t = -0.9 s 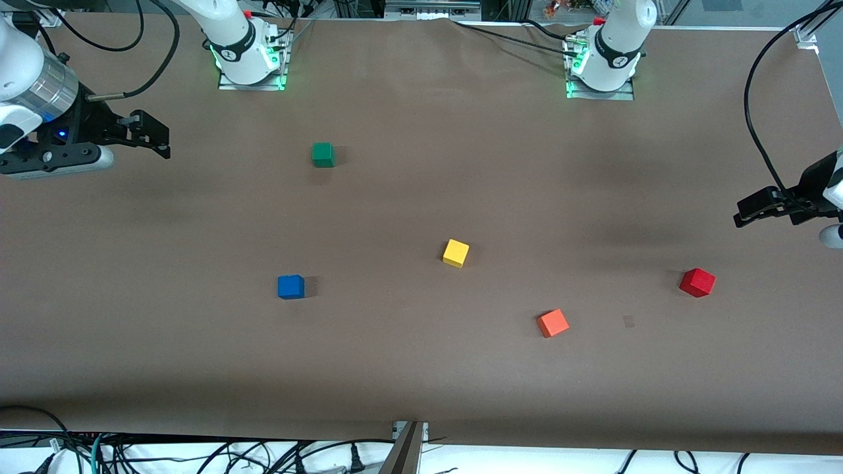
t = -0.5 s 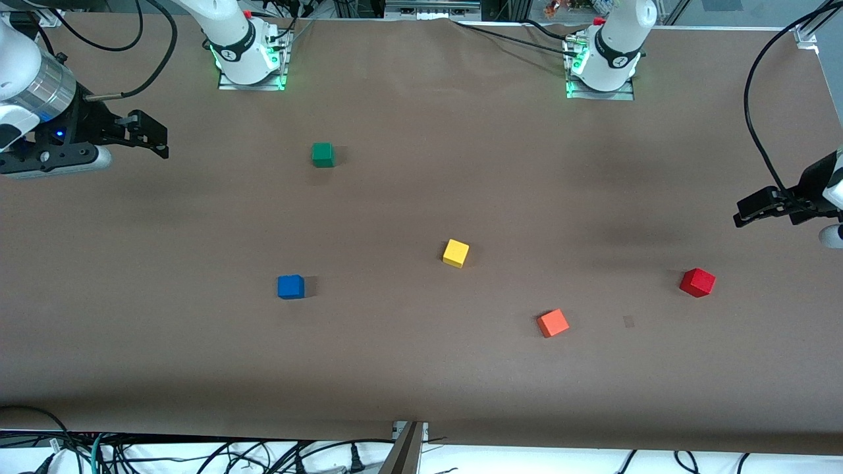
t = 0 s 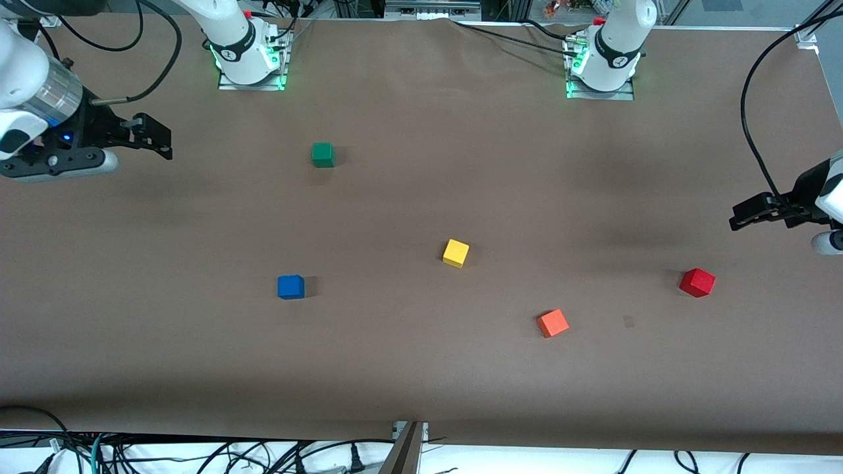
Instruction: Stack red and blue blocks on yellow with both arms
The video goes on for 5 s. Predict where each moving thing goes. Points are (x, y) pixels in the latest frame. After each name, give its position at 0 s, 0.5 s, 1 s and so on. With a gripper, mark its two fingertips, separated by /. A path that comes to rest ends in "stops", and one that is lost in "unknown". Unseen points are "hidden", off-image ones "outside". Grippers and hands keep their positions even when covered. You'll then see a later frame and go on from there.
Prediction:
blue block: (291, 287) (291, 287) (291, 287) (291, 287) (290, 285) (261, 263) (212, 222) (202, 211) (204, 212) (205, 215) (204, 219)
red block: (697, 282) (697, 282) (697, 282) (697, 282) (695, 283) (690, 285) (645, 288) hidden hidden (456, 246) (456, 246)
robot's left gripper: (734, 225)/(785, 222) (761, 264)/(805, 258) (713, 292)/(750, 291) (690, 287)/(724, 297) (692, 289)/(711, 296) (688, 291)/(707, 298) (648, 298)/(670, 305) (522, 272)/(544, 276) (459, 242)/(481, 248) (444, 246)/(464, 252) (442, 248)/(462, 255)
robot's right gripper: (115, 162)/(167, 156) (182, 220)/(227, 213) (248, 277)/(287, 270) (266, 291)/(302, 287) (281, 292)/(304, 289) (254, 276)/(276, 273) (196, 218)/(223, 214) (184, 217)/(212, 213) (190, 216)/(218, 212) (190, 218)/(218, 214) (190, 223)/(218, 219)

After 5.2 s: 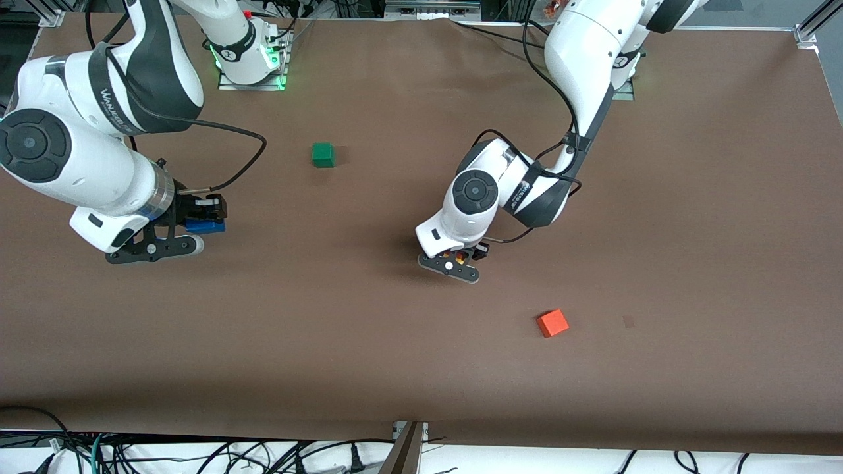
blue block: (204, 220) (207, 221) (209, 222) hidden hidden hidden hidden hidden hidden hidden (456, 237)
robot's left gripper: (442, 249)/(462, 255) (438, 253)/(472, 264) (534, 283)/(579, 286) (690, 282)/(736, 271) (743, 259)/(790, 247) (732, 242)/(779, 231) (742, 211)/(790, 201) (732, 207)/(780, 198) stops
robot's right gripper: (190, 223)/(218, 219) (190, 223)/(218, 220) (207, 227)/(234, 223) (353, 231)/(379, 230) (441, 238)/(464, 235) (447, 235)/(470, 231) (446, 239)/(468, 235) (447, 243)/(469, 239) (440, 245)/(474, 239) (435, 245)/(474, 239) (349, 242)/(396, 244)

